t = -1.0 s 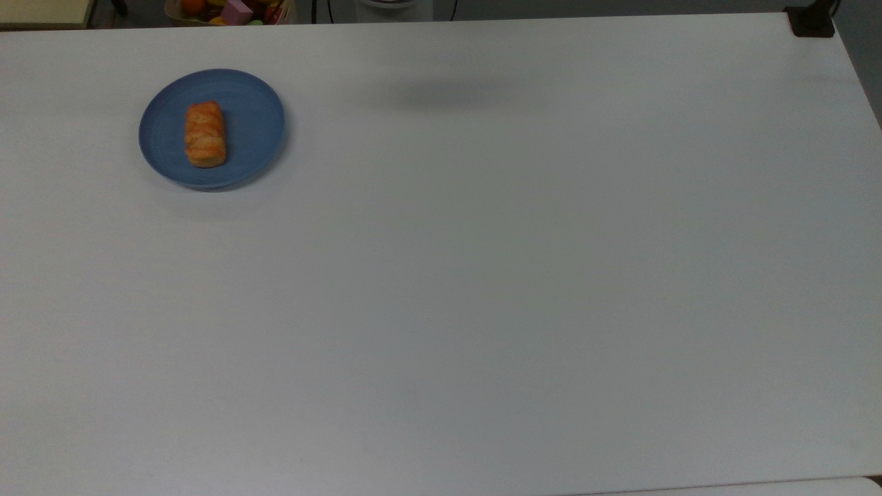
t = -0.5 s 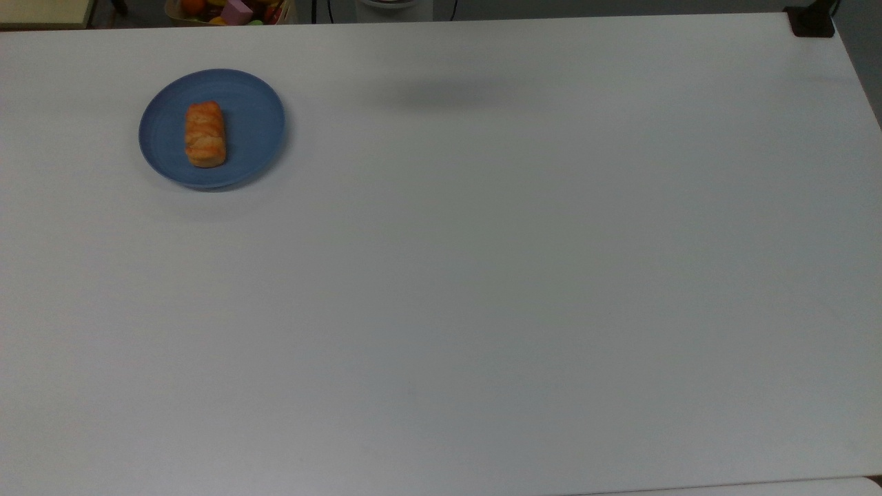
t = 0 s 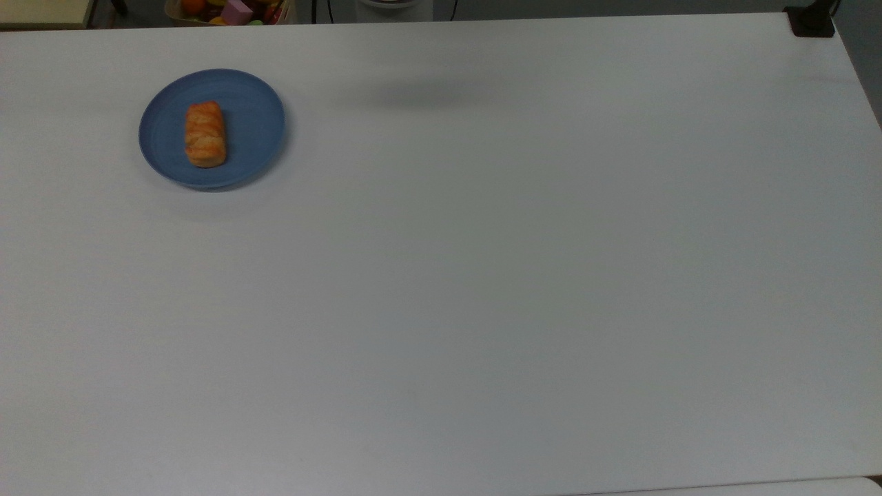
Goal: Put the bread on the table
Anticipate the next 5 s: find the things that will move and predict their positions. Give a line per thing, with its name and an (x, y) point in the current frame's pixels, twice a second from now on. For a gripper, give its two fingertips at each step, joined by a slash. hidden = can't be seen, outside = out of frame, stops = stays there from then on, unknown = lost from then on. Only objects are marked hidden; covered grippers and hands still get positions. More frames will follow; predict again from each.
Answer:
golden bread roll: (205, 134) (205, 134) (205, 134) (205, 134) (205, 134) (205, 134) (201, 135) (197, 136) (173, 108) (193, 90) (305, 98)
gripper: outside outside (112, 4)/(185, 10) (151, 78)/(215, 82) (170, 116)/(230, 116) (168, 130)/(226, 131) (178, 138)/(223, 138) (191, 141)/(212, 141) (165, 106)/(189, 106) (173, 78)/(199, 79) (293, 96)/(318, 96)

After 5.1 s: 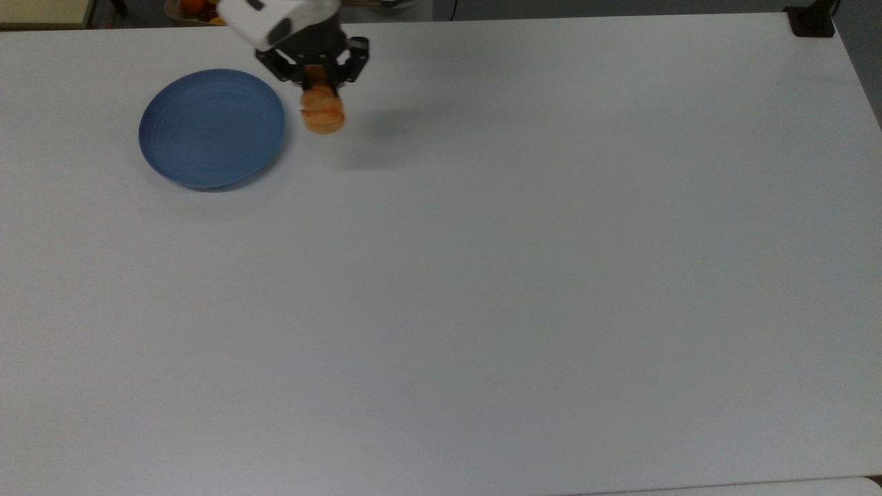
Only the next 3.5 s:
golden bread roll: (321, 99) (391, 83) (412, 94) (426, 118) stops
gripper: (306, 94)/(331, 94) (378, 79)/(401, 79) (405, 96)/(427, 97) (411, 120)/(441, 121) (404, 120)/(453, 121) (395, 101)/(454, 104) (355, 43)/(423, 49) outside

